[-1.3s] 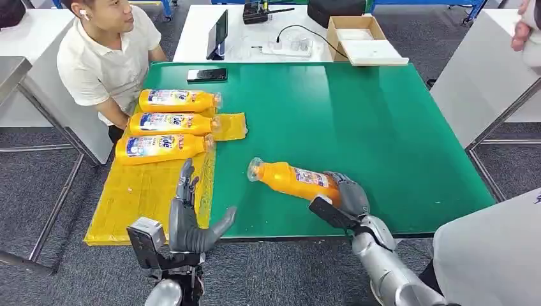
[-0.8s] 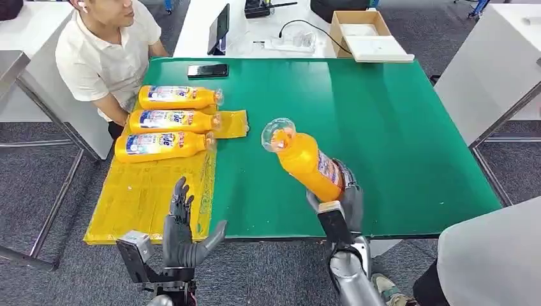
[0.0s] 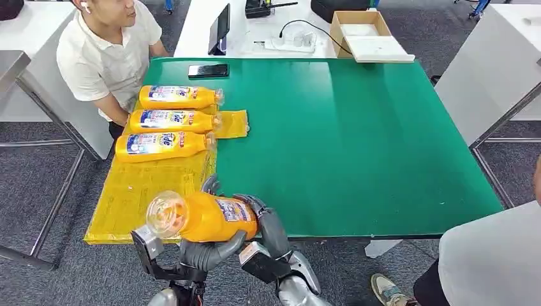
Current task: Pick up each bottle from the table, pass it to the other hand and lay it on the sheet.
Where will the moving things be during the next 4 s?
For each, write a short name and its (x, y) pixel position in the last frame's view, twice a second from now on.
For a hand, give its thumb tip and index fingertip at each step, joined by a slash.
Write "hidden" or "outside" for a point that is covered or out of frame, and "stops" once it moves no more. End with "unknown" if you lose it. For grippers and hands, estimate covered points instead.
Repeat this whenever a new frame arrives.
orange detergent bottle: (207, 217) (205, 210) (204, 213) (198, 219) (193, 206) (189, 179) (188, 178) (189, 184) (189, 188)
white bottle: hidden hidden hidden (466, 135) (448, 138) (418, 143) hidden hidden hidden
left robot hand: (243, 233)/(215, 177) (237, 229)/(220, 183) (228, 229)/(199, 195) (205, 235)/(186, 200) (194, 222)/(187, 188) (194, 193)/(189, 164) (203, 195)/(200, 161) (214, 205)/(213, 163) (223, 213)/(223, 164)
right robot hand: (239, 238)/(235, 196) (231, 238)/(228, 196) (252, 241)/(272, 187) (336, 239)/(367, 190) (369, 232)/(400, 188) (346, 222)/(370, 179) (340, 221)/(362, 180) (338, 222)/(360, 183) (336, 222)/(358, 185)
human hand with red bracelet: outside outside outside (450, 105)/(427, 110) (431, 111)/(411, 117) (401, 121)/(383, 129) (439, 104)/(424, 112) (494, 80)/(482, 87) (538, 61)/(528, 67)

